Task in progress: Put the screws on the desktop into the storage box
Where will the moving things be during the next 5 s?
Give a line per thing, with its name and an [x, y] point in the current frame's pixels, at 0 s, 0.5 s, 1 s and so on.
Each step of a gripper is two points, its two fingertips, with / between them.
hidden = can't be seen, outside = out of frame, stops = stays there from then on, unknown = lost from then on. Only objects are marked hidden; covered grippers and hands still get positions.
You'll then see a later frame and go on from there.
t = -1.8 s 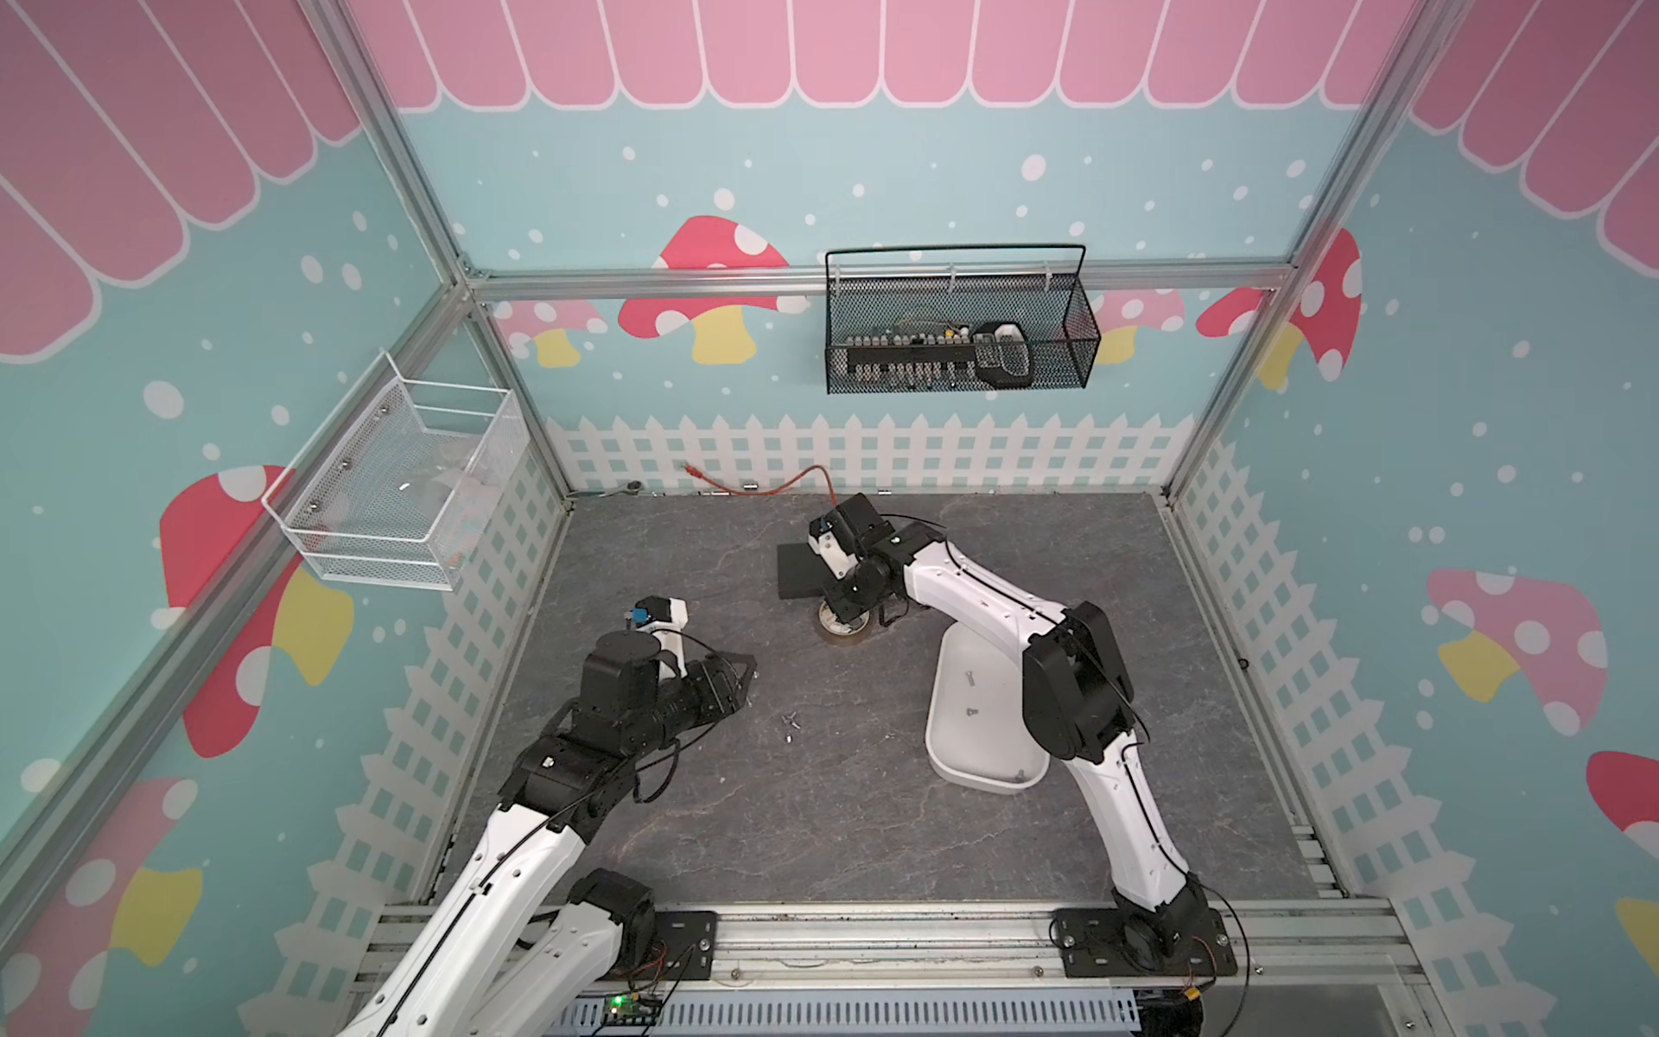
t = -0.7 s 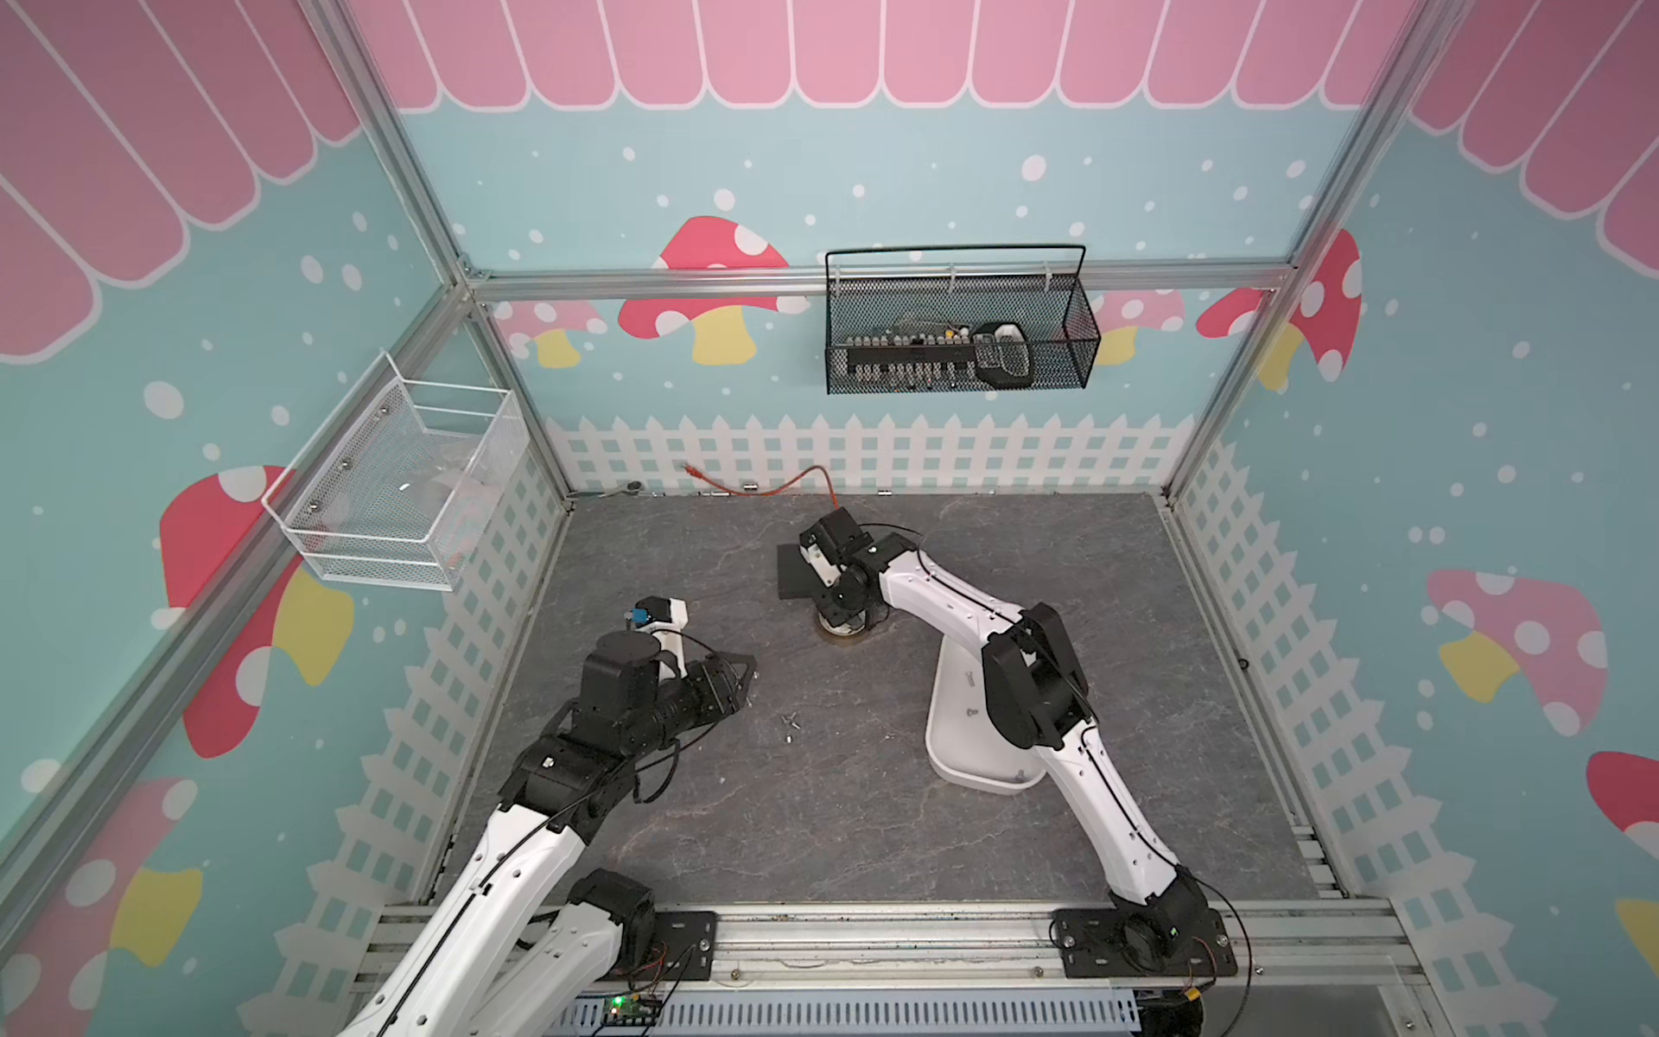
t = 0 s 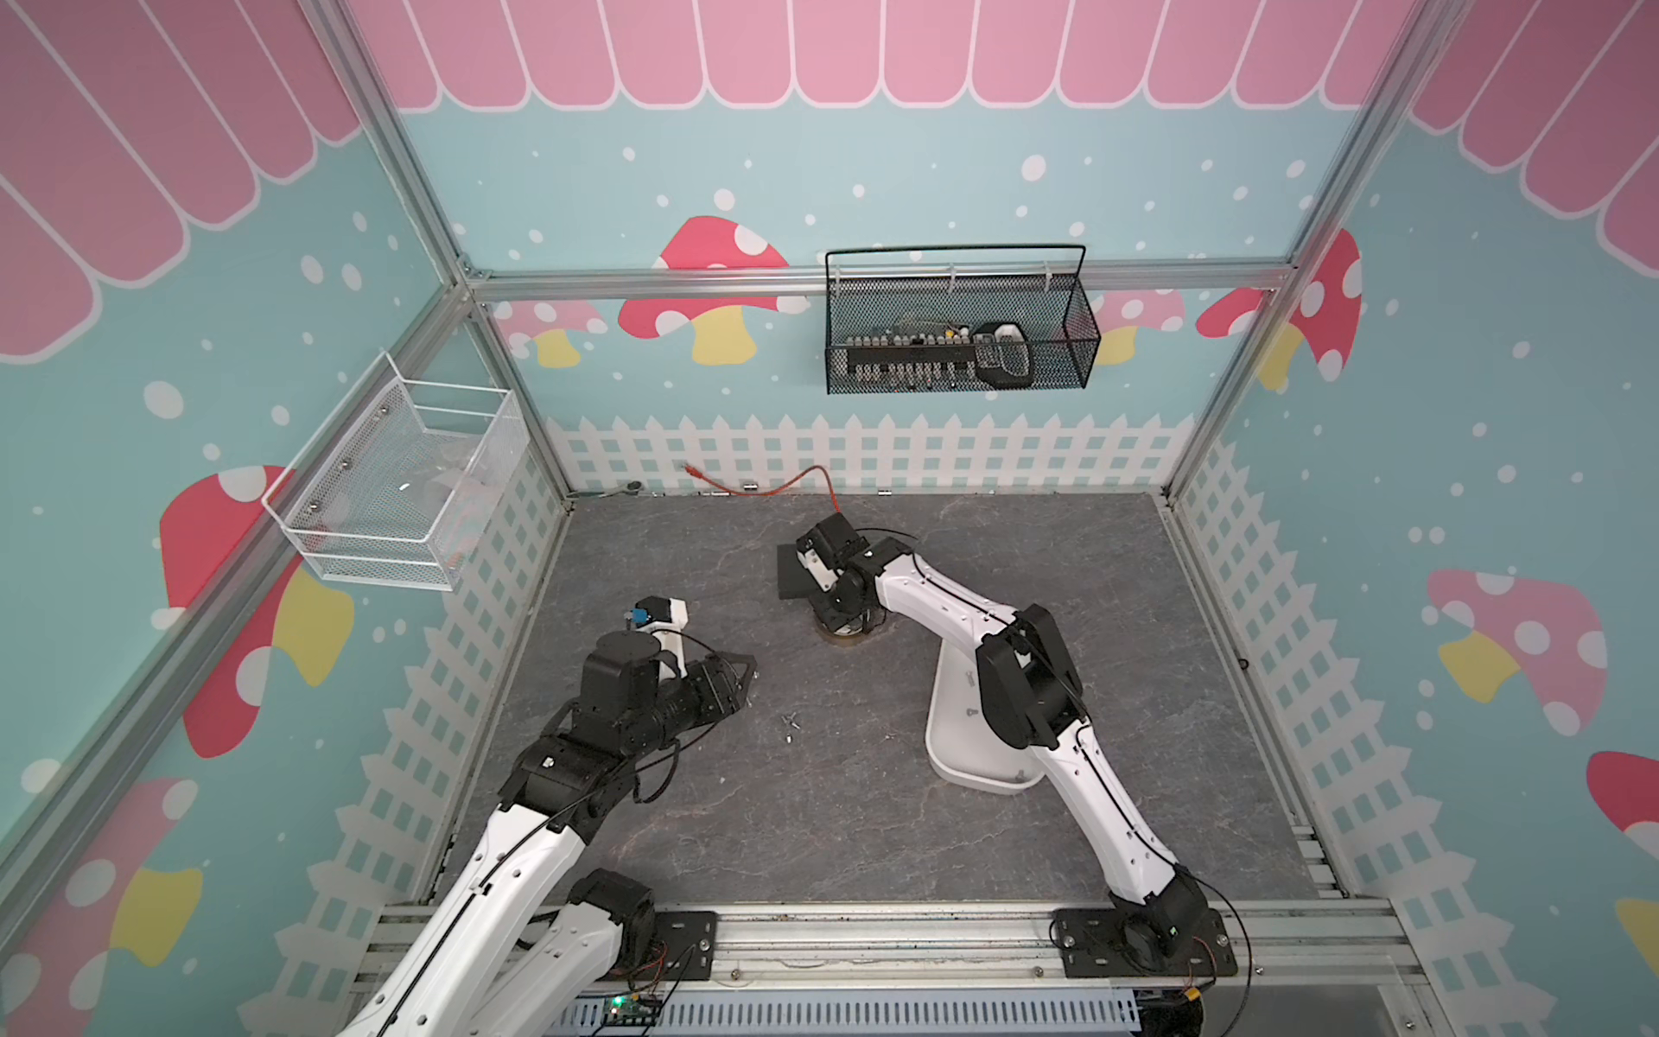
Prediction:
brown tape roll: [845, 620] [845, 620] [845, 620] [845, 620] [845, 620] [849, 620] [850, 622] [850, 622] [850, 622] [827, 594] [796, 614]

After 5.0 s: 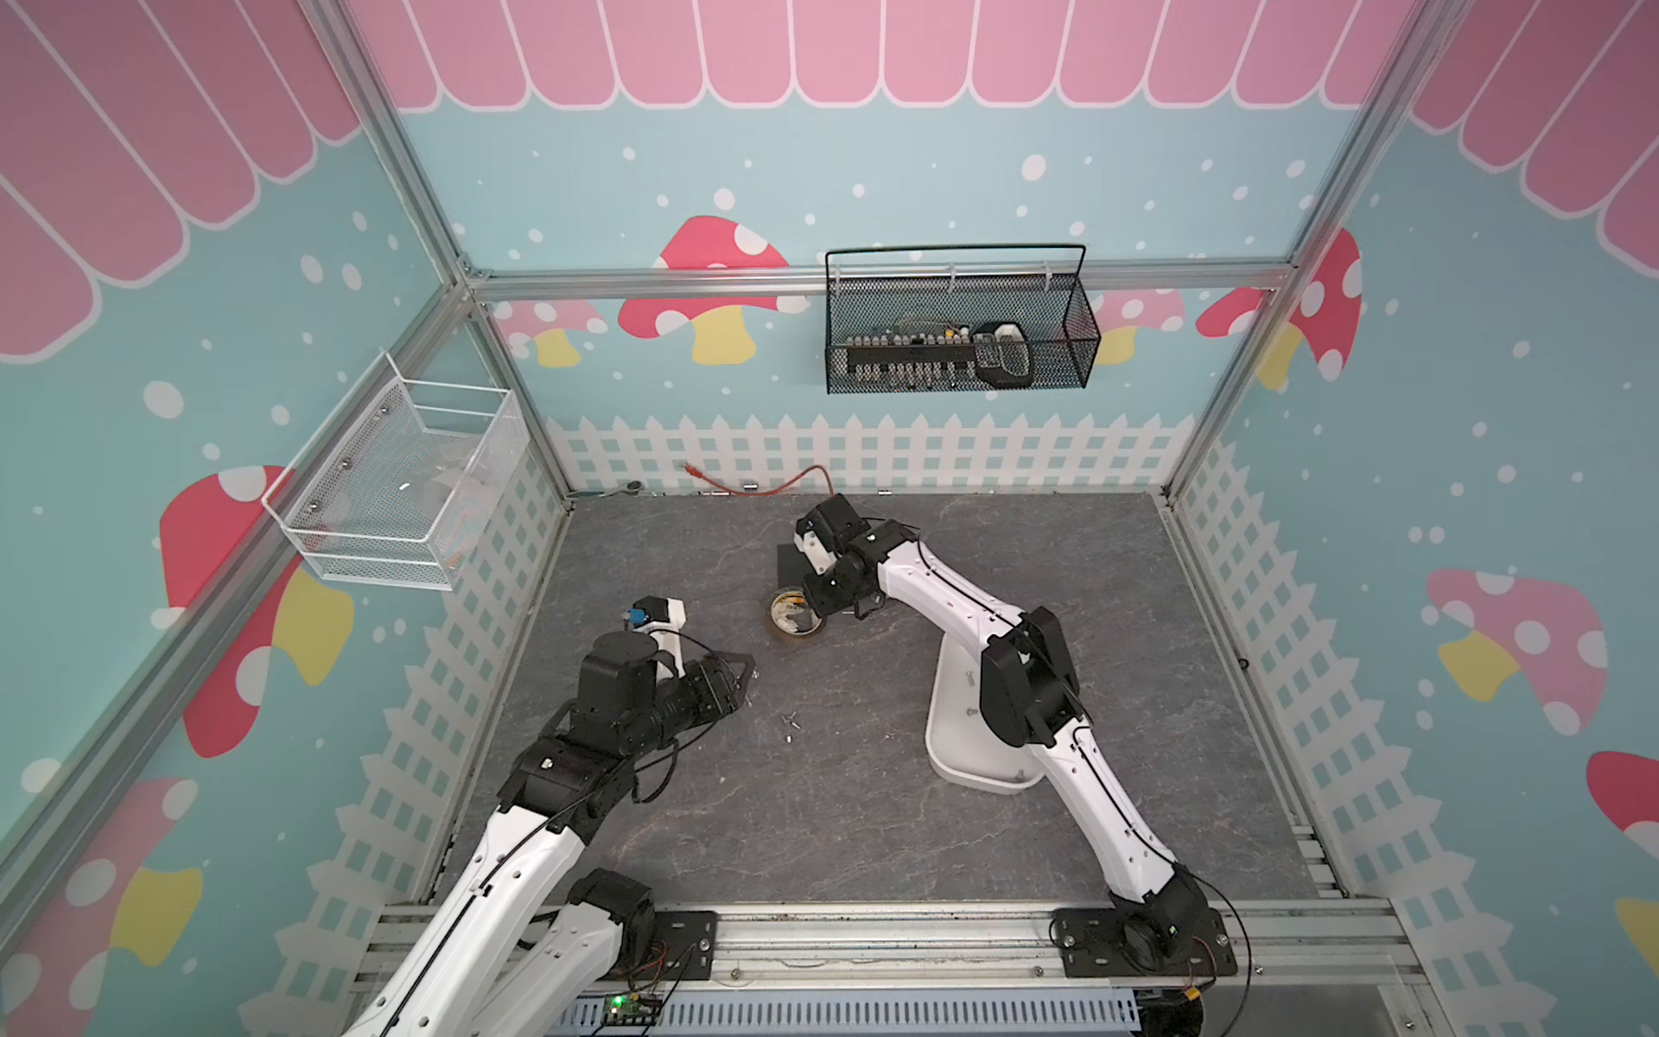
right gripper: [814, 617]/[827, 612] [817, 617]/[832, 612] [833, 611]/[847, 611] [850, 605]/[863, 609] [854, 611]/[867, 616] [855, 620]/[868, 626] [859, 625]/[872, 628] [863, 628]/[876, 629] [863, 630]/[876, 630] [854, 628]/[871, 628] [847, 628]/[865, 628]

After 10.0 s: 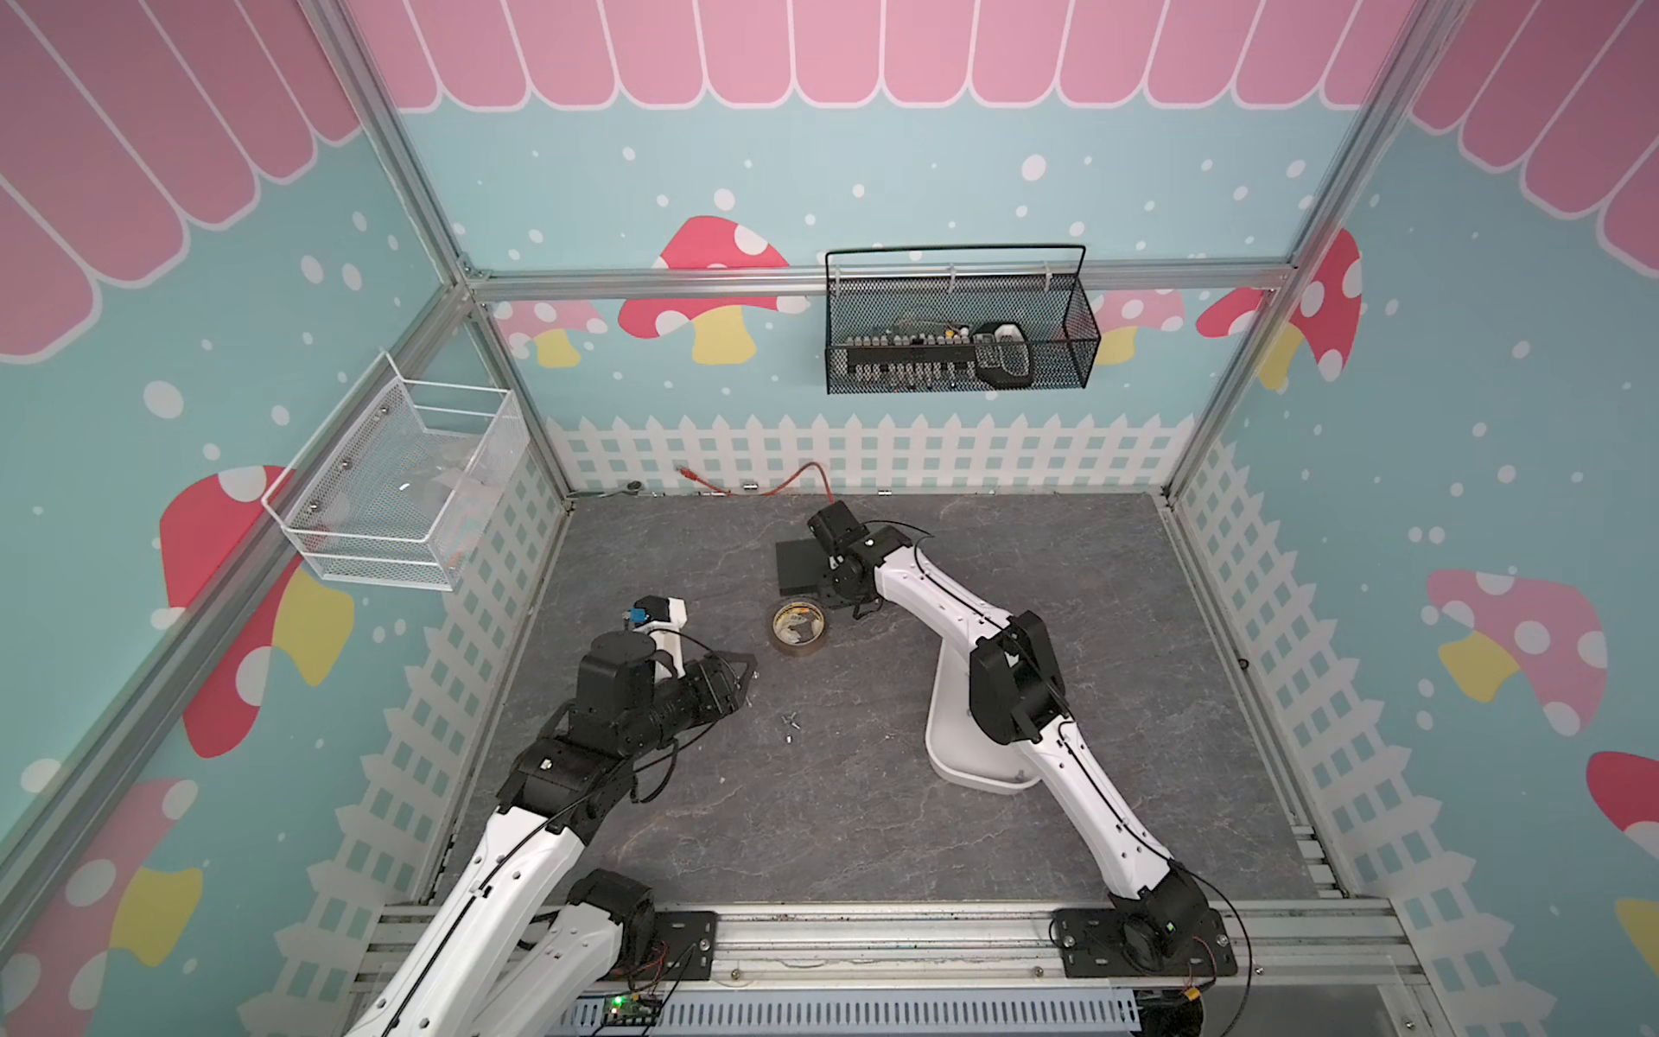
small silver screw: hidden hidden hidden [832, 703] hidden hidden hidden hidden hidden [900, 708] hidden
right gripper: [835, 609]/[848, 607] [833, 611]/[846, 609] [837, 637]/[850, 634] [842, 677]/[855, 672] [827, 711]/[842, 706] [817, 723]/[832, 718] [811, 723]/[825, 718] [815, 721]/[827, 716] [824, 718]/[835, 713] [931, 705]/[941, 703] [954, 710]/[964, 705]

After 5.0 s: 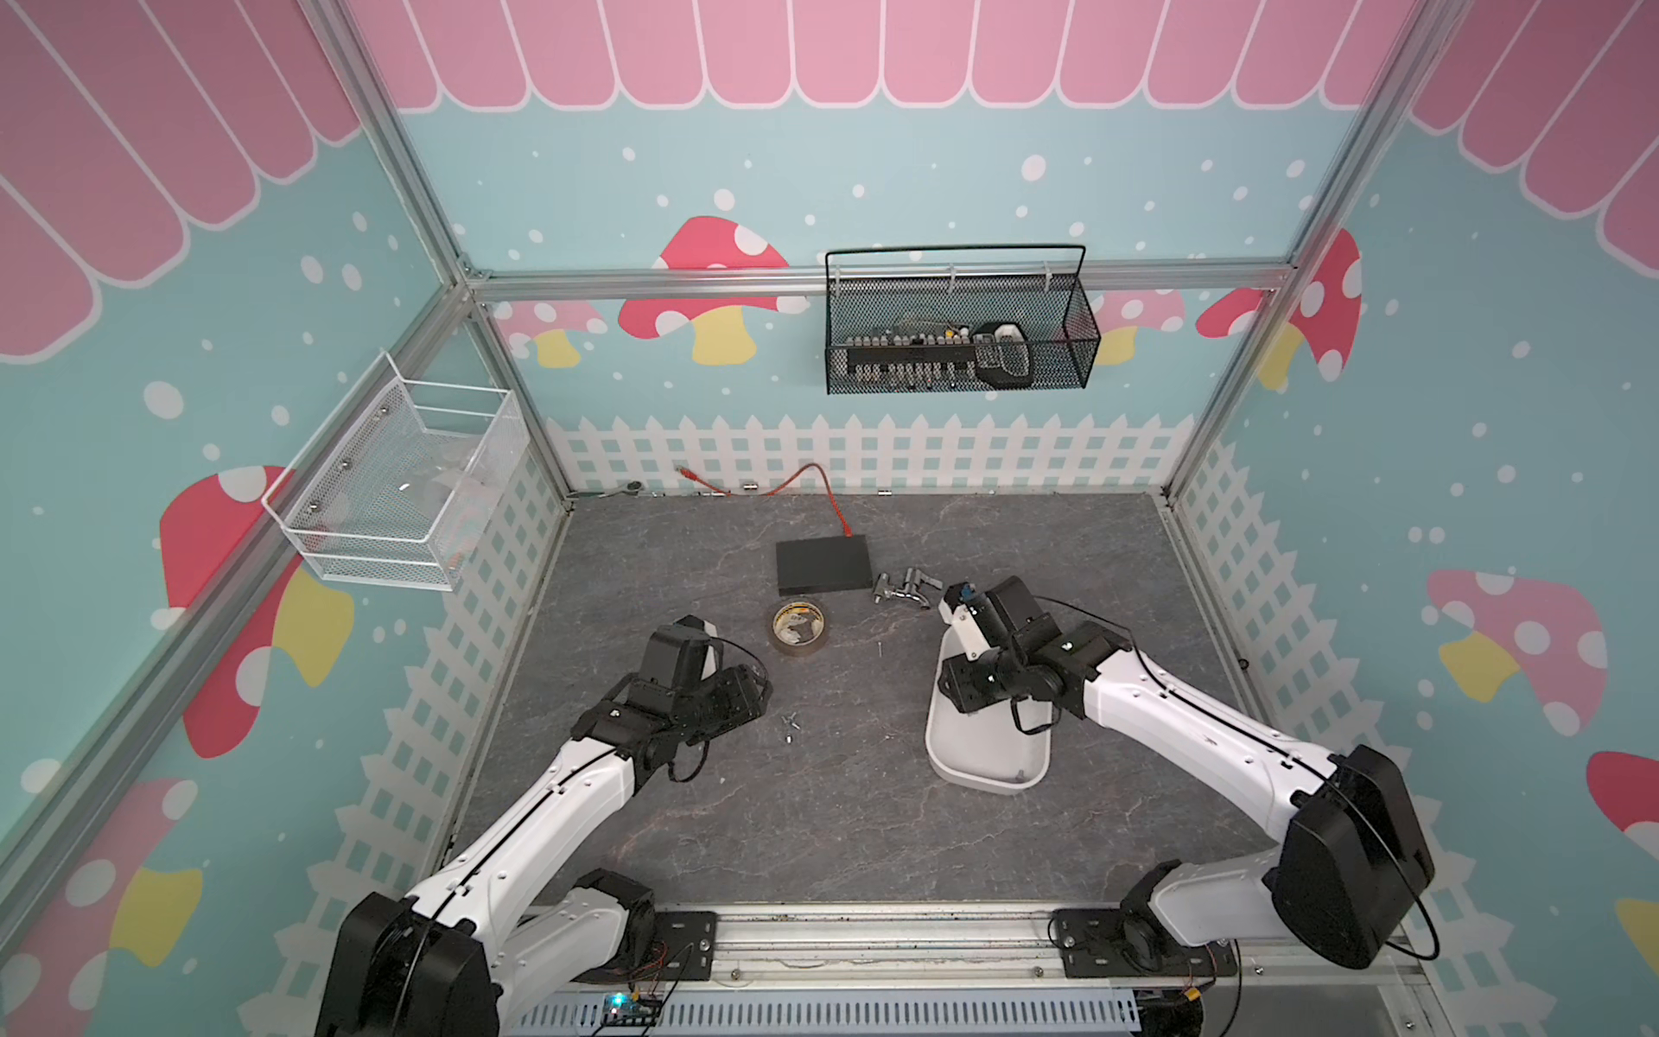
right gripper: [954, 710]/[964, 705] [863, 666]/[874, 661] [857, 667]/[867, 664] [850, 668]/[861, 668] [848, 667]/[858, 666] [848, 664]/[858, 662] [895, 670]/[906, 667] [957, 719]/[967, 717] stops

